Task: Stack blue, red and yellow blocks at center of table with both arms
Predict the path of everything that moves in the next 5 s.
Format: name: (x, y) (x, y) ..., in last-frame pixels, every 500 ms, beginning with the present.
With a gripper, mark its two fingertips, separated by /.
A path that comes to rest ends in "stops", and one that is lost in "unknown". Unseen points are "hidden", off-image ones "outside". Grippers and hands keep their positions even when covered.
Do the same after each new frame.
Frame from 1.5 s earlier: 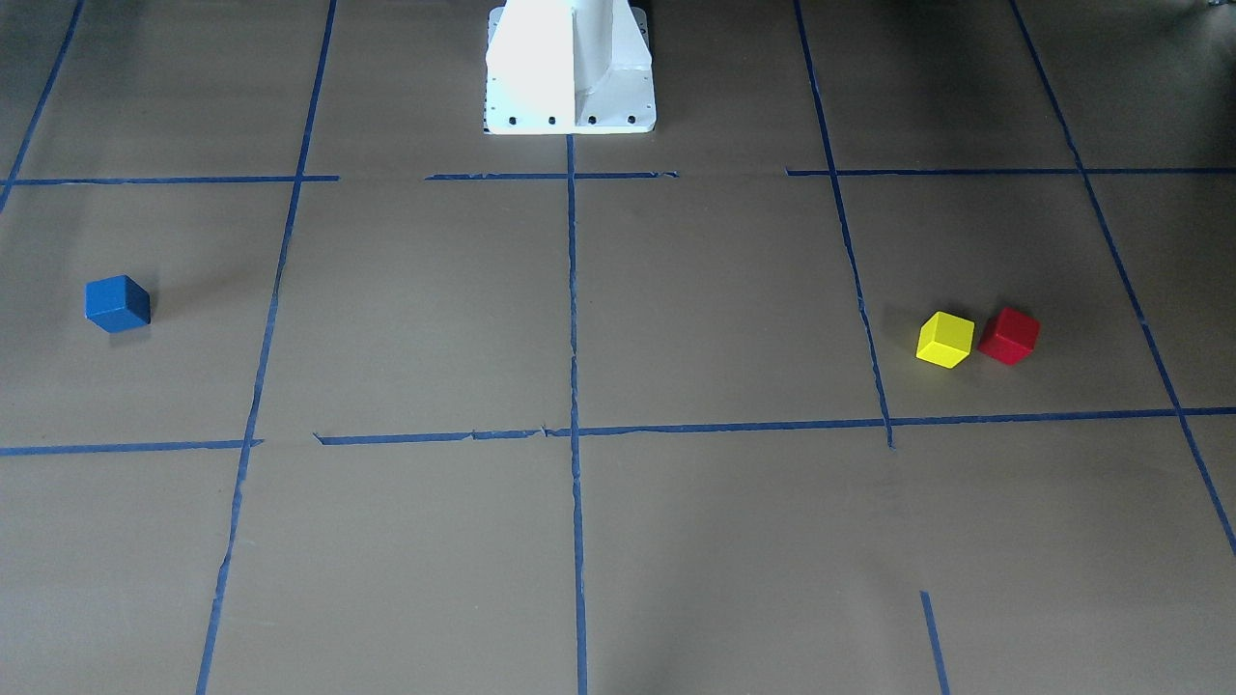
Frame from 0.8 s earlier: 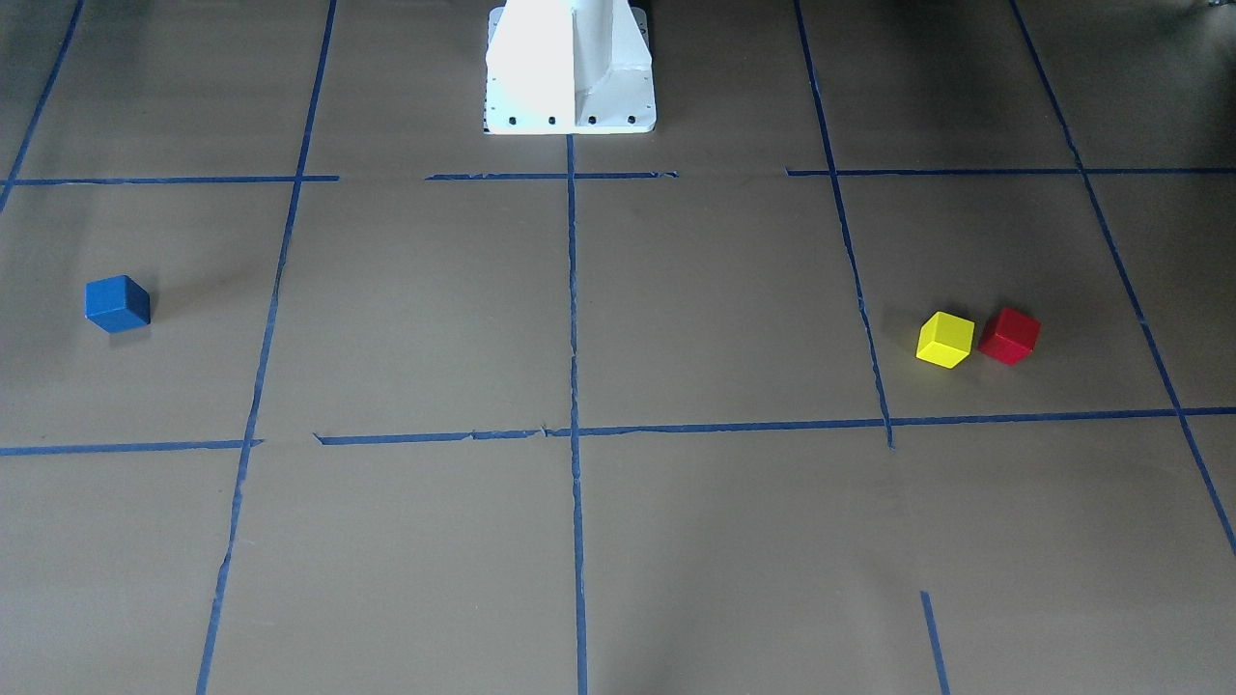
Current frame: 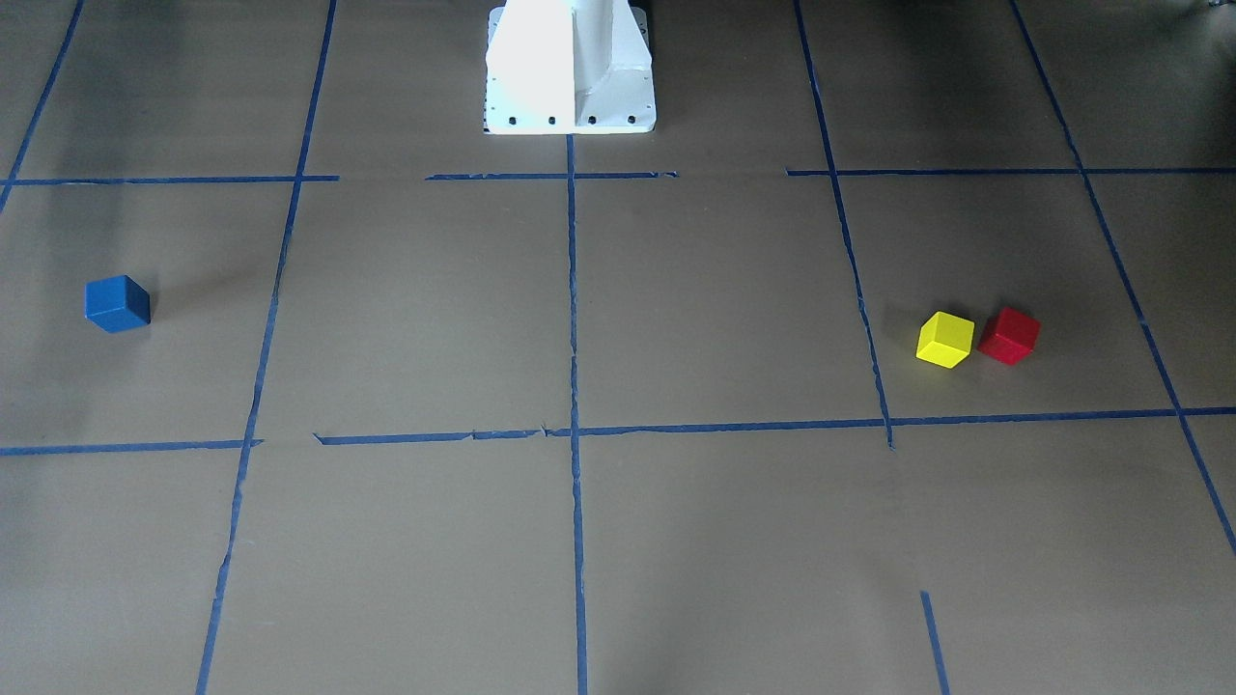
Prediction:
blue block: (118, 303) (118, 303) (118, 303) (118, 303) (123, 304) (140, 309) (313, 306) (498, 303) (576, 304) stops
robot's right gripper: outside (70, 284)/outside (113, 291)/(36, 316) (135, 292)/(62, 317) (150, 299)/(84, 322) (177, 309)/(135, 323) (369, 313)/(327, 322) (574, 302)/(534, 306) (618, 297)/(579, 299) (604, 306)/(566, 308) (613, 320)/(542, 324)

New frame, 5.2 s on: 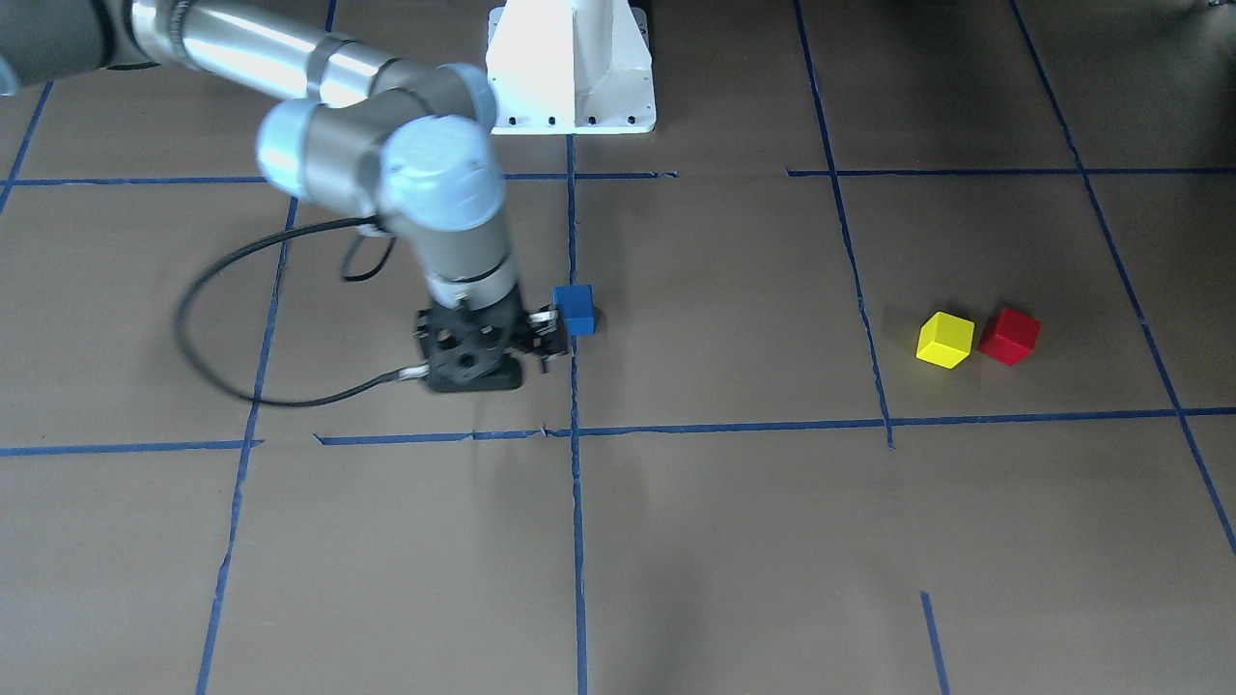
red block: (1008, 336) (1008, 336) (1008, 336) (1008, 336) (1008, 336) (1007, 336) (1001, 334) (1018, 326) (1036, 317) (951, 305) (781, 291)
robot's left gripper: outside outside outside/(1199, 229) (1114, 306)/(1043, 275) (1060, 328)/(994, 303) (1043, 337)/(980, 314) (1018, 342)/(972, 325) (1012, 341)/(975, 327) (1061, 333)/(1020, 321) (985, 309)/(943, 302) (785, 281)/(743, 279)
robot's right gripper: (541, 367)/(462, 374) (195, 432)/(97, 461) outside outside stops

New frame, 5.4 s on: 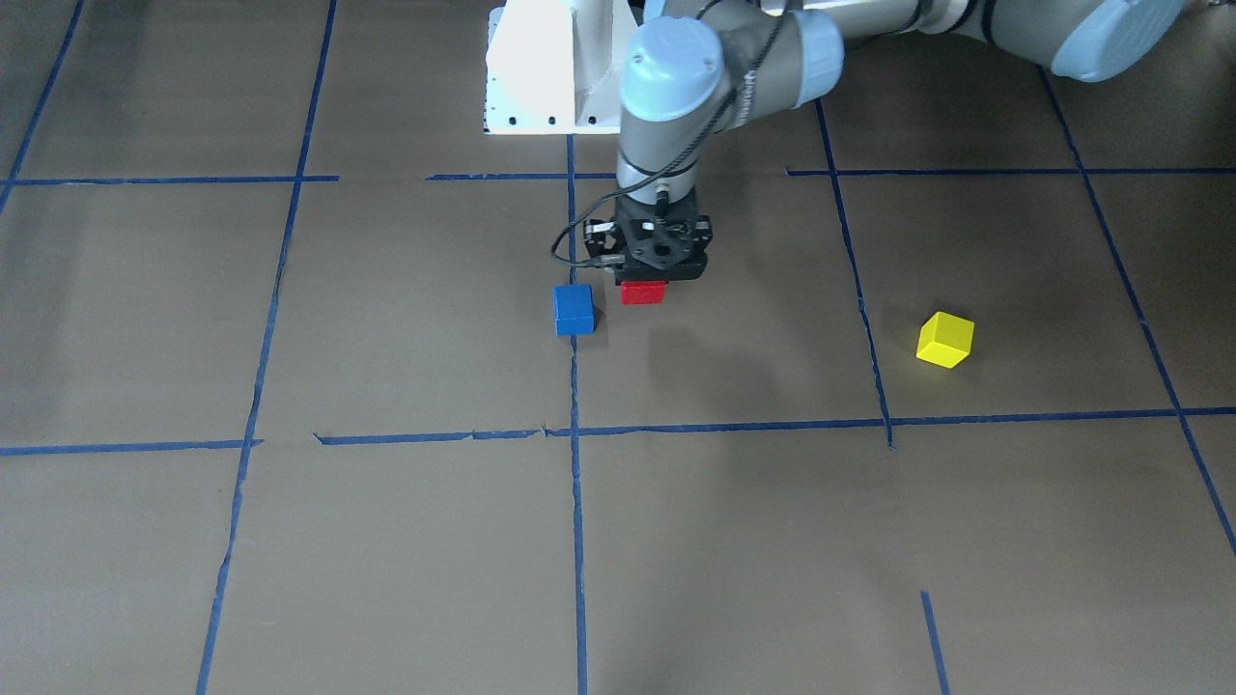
red block: (643, 280) (584, 282) stops
robot's left gripper: (666, 279)/(625, 281) (603, 284)/(563, 288) (595, 282)/(555, 285) (589, 290)/(549, 293) (592, 292)/(552, 295) (596, 292)/(555, 295) (600, 293)/(530, 295) (707, 314)/(634, 303) (914, 331)/(845, 307) (980, 329)/(913, 306) (988, 338)/(922, 322)

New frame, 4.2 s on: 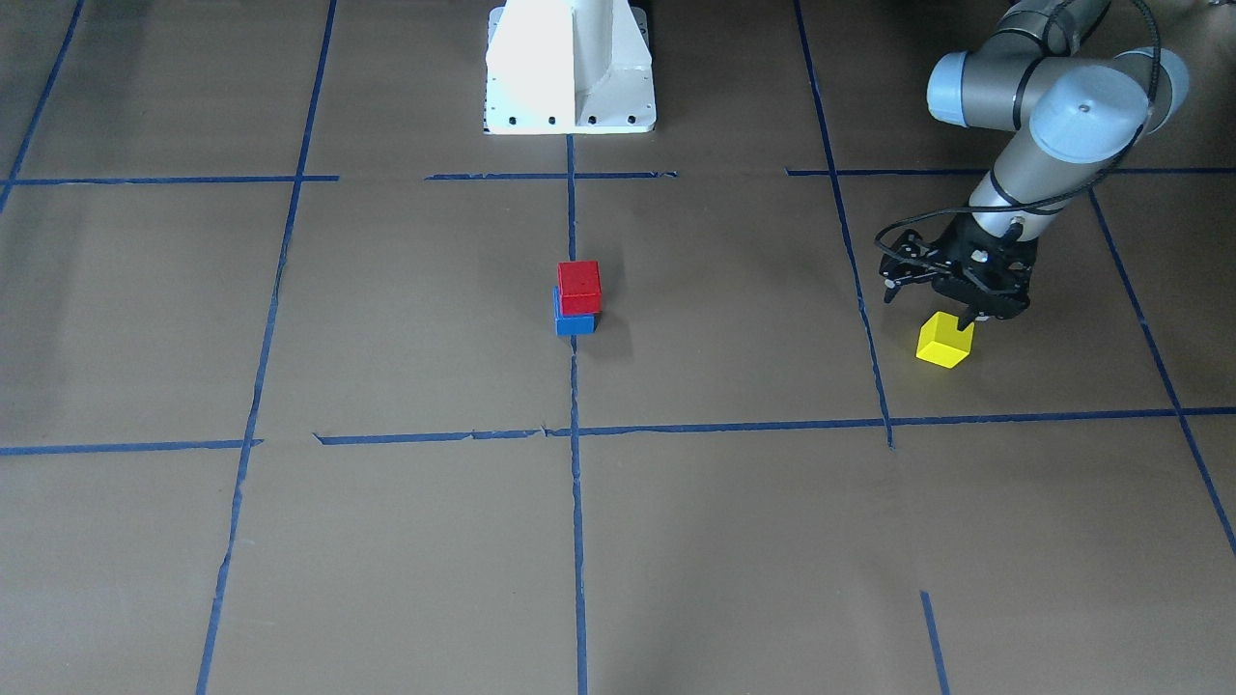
yellow block: (944, 340) (944, 340) (944, 340) (935, 335) (904, 321) (873, 306) (779, 292) (680, 278) (580, 264) stops
robot's left gripper: (955, 327)/(888, 302) (988, 333)/(922, 314) (986, 344)/(920, 329) (976, 353)/(913, 339) (950, 348)/(913, 339) (895, 321)/(854, 316) (725, 287)/(682, 288) (605, 278)/(563, 281) (589, 274)/(547, 277) stops

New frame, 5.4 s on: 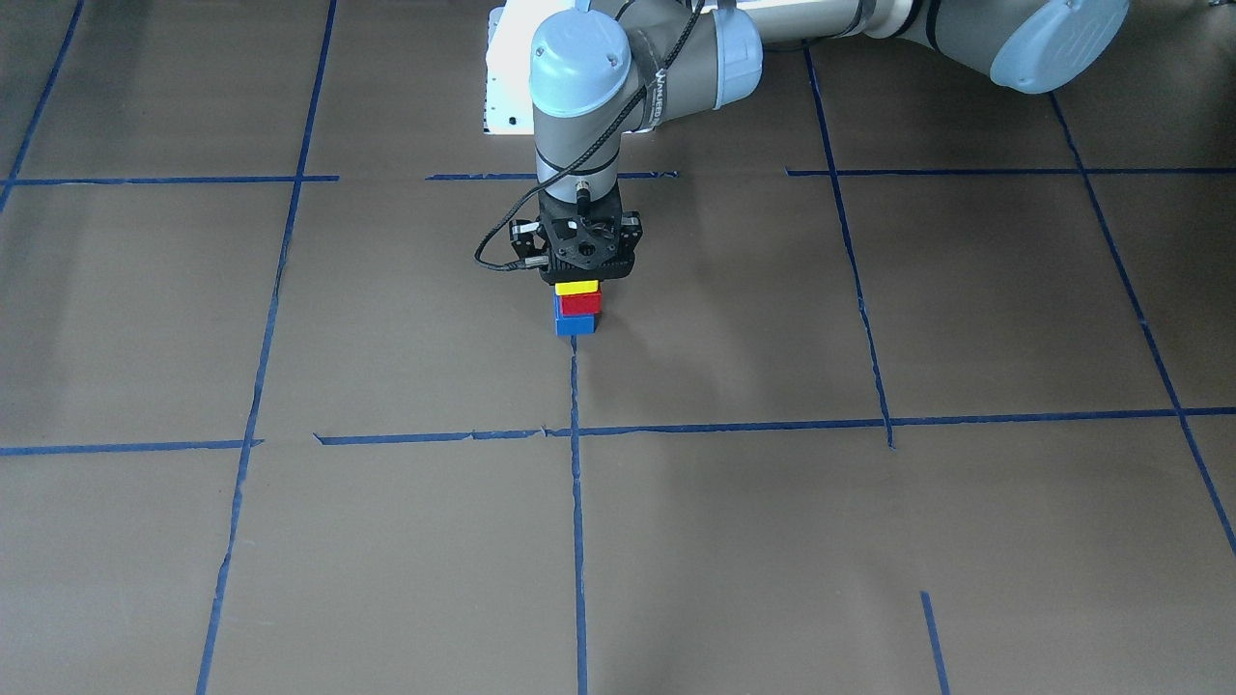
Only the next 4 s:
robot's left gripper: (595, 279)/(553, 282) (600, 279)/(548, 283) (621, 270)/(543, 270) (805, 285)/(724, 268) (1128, 290)/(1047, 266) outside outside outside outside

